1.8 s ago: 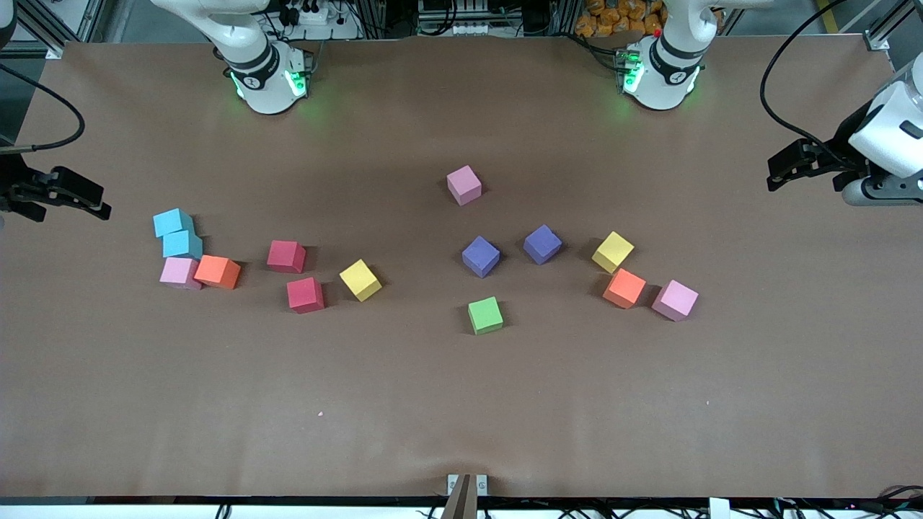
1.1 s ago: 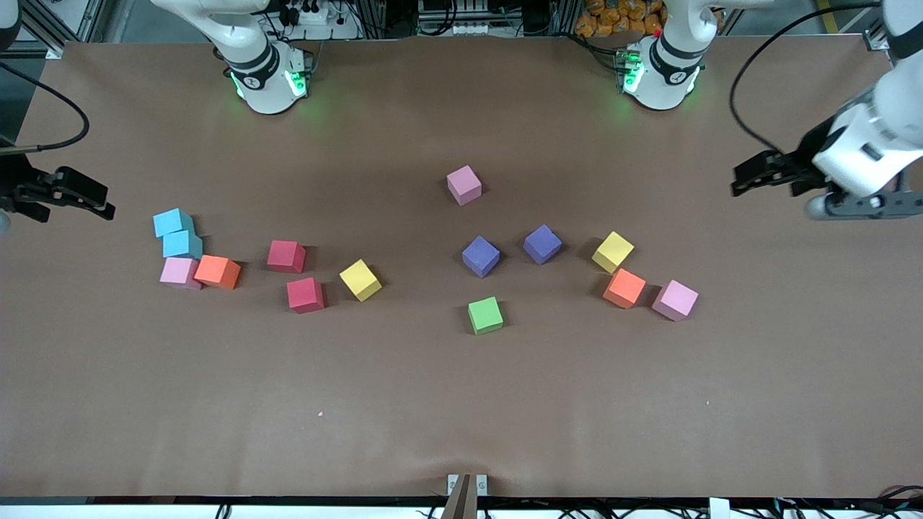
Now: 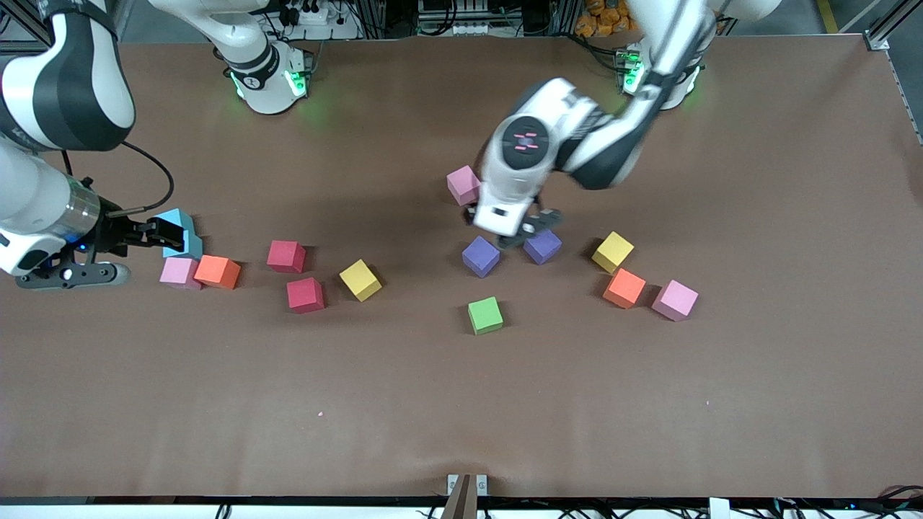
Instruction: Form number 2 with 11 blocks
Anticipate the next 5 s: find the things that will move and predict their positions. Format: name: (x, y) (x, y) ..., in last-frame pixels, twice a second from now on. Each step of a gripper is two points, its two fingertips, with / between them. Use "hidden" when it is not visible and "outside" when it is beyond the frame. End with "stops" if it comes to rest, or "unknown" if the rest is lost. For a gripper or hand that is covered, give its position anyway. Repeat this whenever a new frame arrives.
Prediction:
pink block: (464, 185) hidden hidden hidden (464, 185) (464, 186) (460, 192) (448, 196) (443, 189) (440, 189) hidden
robot's left gripper: (475, 220)/(511, 201) (443, 207)/(471, 183) (446, 204)/(473, 181) (451, 199)/(477, 176) (448, 194)/(475, 172) (450, 189)/(477, 168) (447, 194)/(465, 182) (435, 194)/(456, 191) (432, 186)/(452, 186) (419, 184)/(453, 184) (432, 217)/(469, 204)
robot's right gripper: (128, 251)/(180, 247) (125, 254)/(175, 251) (130, 254)/(179, 250) (149, 255)/(197, 251) (149, 256)/(197, 252) (163, 256)/(208, 252) (165, 259)/(210, 253) (182, 268)/(227, 260) (185, 268)/(229, 260) (185, 269)/(229, 260) (210, 271)/(255, 258)

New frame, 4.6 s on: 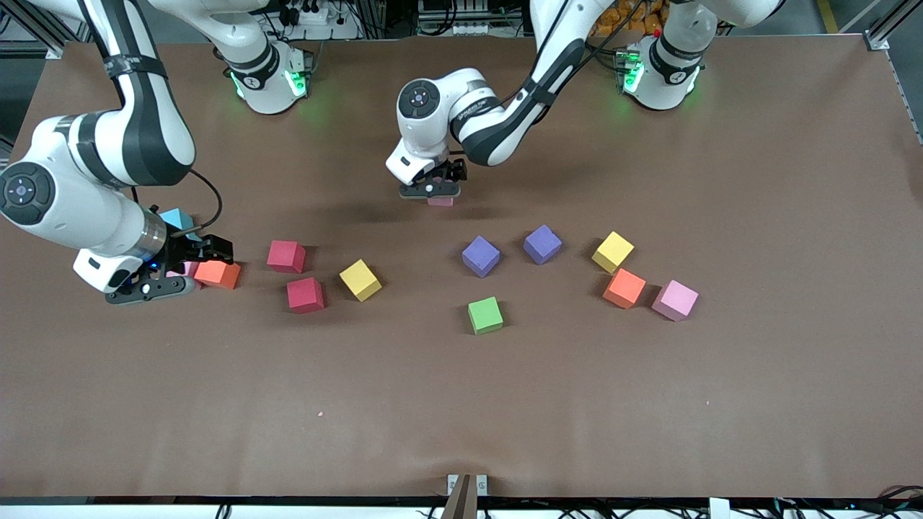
blue-purple block: (482, 257) (482, 257) (482, 256) (482, 255) (482, 254) (474, 226) (469, 200) (469, 190) (473, 183) (471, 186) (467, 190)
robot's left gripper: (416, 185)/(452, 183) (441, 227)/(476, 212) (470, 264)/(492, 234) (472, 268)/(490, 237) (478, 265)/(485, 245) (472, 235)/(471, 214) (469, 211)/(467, 192) (469, 201)/(468, 181) (473, 194)/(473, 176) (470, 197)/(471, 178) (466, 201)/(466, 182)
robot's right gripper: (185, 269)/(229, 260) (225, 270)/(270, 257) (305, 269)/(345, 252) (349, 275)/(385, 258) (347, 291)/(379, 269) (347, 291)/(379, 269) (343, 291)/(375, 268) (346, 293)/(377, 272) (351, 289)/(370, 275) (331, 285)/(348, 267) (355, 252)/(367, 232)

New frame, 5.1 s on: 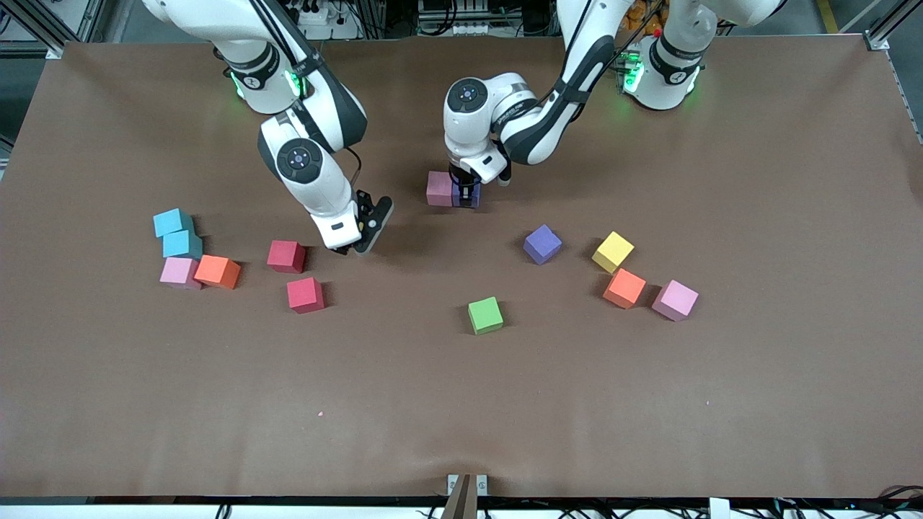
yellow block: hidden hidden hidden (394, 203) (405, 194) (409, 191) stops
blue-purple block: (542, 244) (542, 244) (542, 244) (542, 244) hidden hidden (544, 248) (542, 252) (534, 255) (513, 254) (492, 252)
robot's left gripper: (465, 202)/(465, 184) (463, 205)/(464, 186) (466, 210)/(466, 179) (481, 221)/(489, 187) (525, 260)/(545, 228) (529, 257)/(552, 229) (529, 256)/(552, 229) (530, 253)/(549, 236) (520, 261)/(539, 250) (500, 256)/(522, 249) (473, 255)/(495, 249)
robot's right gripper: (353, 246)/(365, 226) (346, 241)/(356, 220) (362, 233)/(371, 212) (396, 214)/(400, 194) (407, 206)/(409, 186) (410, 202)/(412, 182) (413, 200)/(416, 180) (415, 200)/(417, 181) (412, 203)/(416, 171) (395, 200)/(400, 166) (341, 243)/(351, 207)

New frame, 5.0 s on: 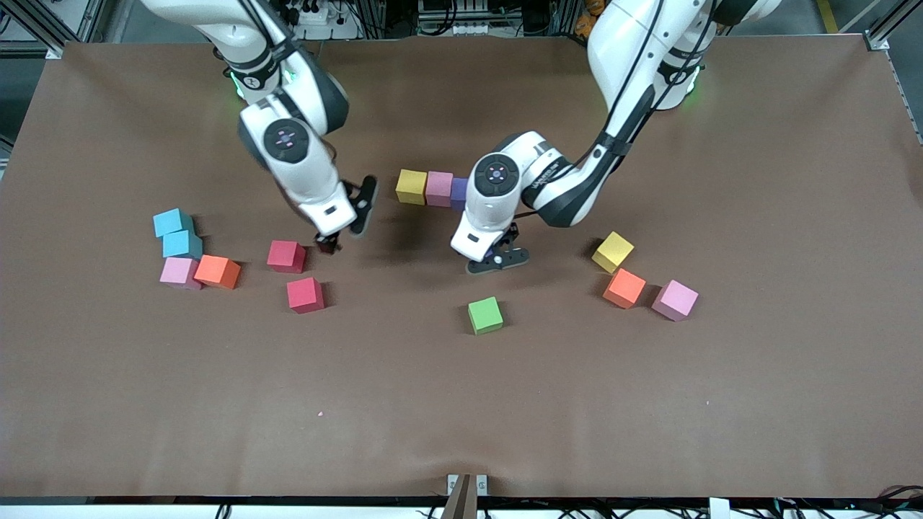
blue-purple block: (490, 252) (466, 235) (463, 230) (461, 226) stops
red block: (304, 296) (304, 296) (304, 296) (304, 296) (307, 303) (313, 307) (322, 304) (310, 294) (323, 282) (360, 267) (399, 258)
robot's left gripper: (470, 254)/(492, 249) (452, 238)/(474, 235) (451, 233)/(473, 231) (451, 228)/(472, 227) (450, 224)/(471, 223) (450, 223)/(471, 222) (451, 222)/(471, 221) (444, 221)/(477, 220) (447, 244)/(485, 238) (495, 303)/(530, 288) (489, 323)/(523, 305)
robot's right gripper: (336, 248)/(347, 213) (291, 313)/(296, 275) (302, 316)/(304, 279) (304, 317)/(306, 281) (302, 315)/(304, 293) (310, 318)/(312, 296) (321, 313)/(331, 292) (300, 305)/(317, 288) (303, 296)/(322, 282) (346, 275)/(368, 267) (397, 252)/(420, 250)

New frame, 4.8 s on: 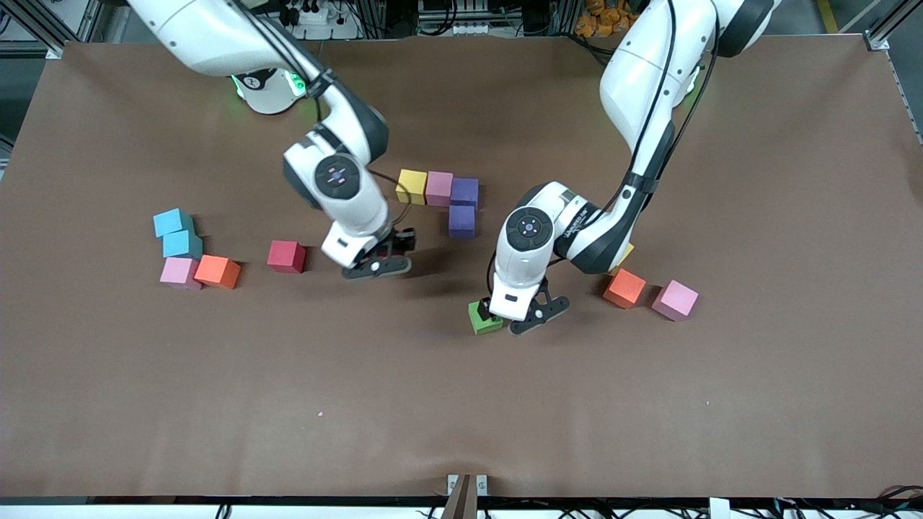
red block: (384, 257) (417, 259) (435, 259) (431, 262) (427, 261) (447, 256) (456, 250) stops
robot's left gripper: (493, 318)/(527, 300) (486, 325)/(519, 307) (475, 320)/(509, 303) (489, 332)/(522, 314) (514, 348)/(547, 325) (518, 349)/(551, 326) (518, 348)/(550, 325) (518, 348)/(550, 325) (518, 348)/(550, 325) (516, 346)/(548, 324) (495, 335)/(529, 315)
robot's right gripper: (378, 259)/(401, 255) (407, 256)/(429, 257) (423, 257)/(445, 258) (419, 259)/(441, 260) (413, 258)/(435, 259) (437, 254)/(459, 254) (445, 251)/(467, 251) (448, 249)/(470, 248) (449, 248)/(472, 247) (441, 250)/(479, 249) (404, 250)/(444, 242)

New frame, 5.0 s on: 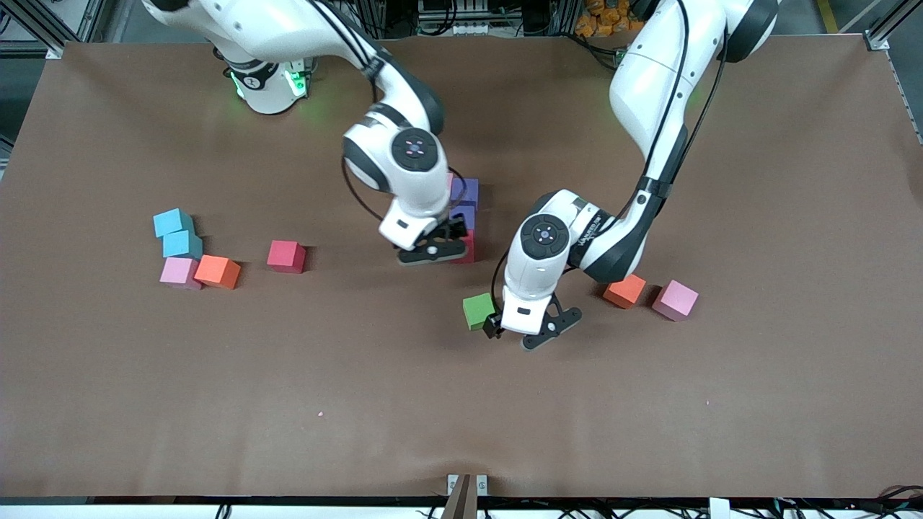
green block: (480, 311) (480, 311) (480, 311) (481, 310) (482, 308) (483, 305) (467, 286) (445, 255) (434, 247) (425, 241) (424, 242)
red block: (286, 257) (286, 257) (286, 257) (286, 257) (287, 258) (287, 258) (287, 260) (287, 263) (283, 272) (278, 278) (278, 278)
robot's left gripper: (497, 335)/(530, 315) (470, 320)/(504, 304) (464, 317)/(500, 303) (461, 312)/(497, 301) (470, 310)/(492, 303) (473, 304)/(492, 294) (452, 286)/(467, 270) (431, 260)/(441, 241) (421, 252)/(427, 232) (416, 248)/(419, 227) (417, 251)/(418, 231)
robot's right gripper: (411, 250)/(451, 243) (324, 261)/(366, 250) (266, 272)/(299, 244) (262, 274)/(279, 239) (279, 273)/(290, 239) (279, 275)/(288, 241) (276, 276)/(286, 242) (279, 273)/(285, 252) (274, 281)/(280, 261) (269, 288)/(275, 267) (269, 288)/(275, 267)

